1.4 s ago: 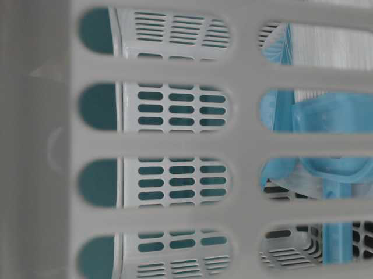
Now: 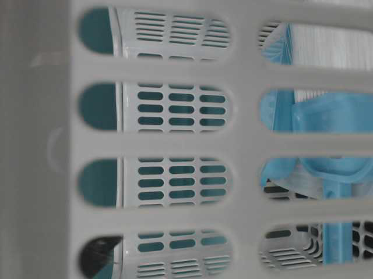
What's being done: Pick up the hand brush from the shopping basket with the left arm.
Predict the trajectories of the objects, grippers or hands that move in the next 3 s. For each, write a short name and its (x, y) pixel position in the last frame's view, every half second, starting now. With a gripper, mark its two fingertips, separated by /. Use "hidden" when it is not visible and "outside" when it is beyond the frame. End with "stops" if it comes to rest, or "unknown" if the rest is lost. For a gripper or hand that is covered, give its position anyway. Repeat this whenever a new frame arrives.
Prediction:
blue hand brush: (337, 135) (337, 135) (337, 135) (337, 135) (341, 136) (266, 128) (188, 119)
black robot gripper: outside outside (329, 238)/(357, 262) (356, 233)/(368, 255) (369, 233)/(371, 257) (298, 240)/(291, 260) (224, 245)/(210, 260)

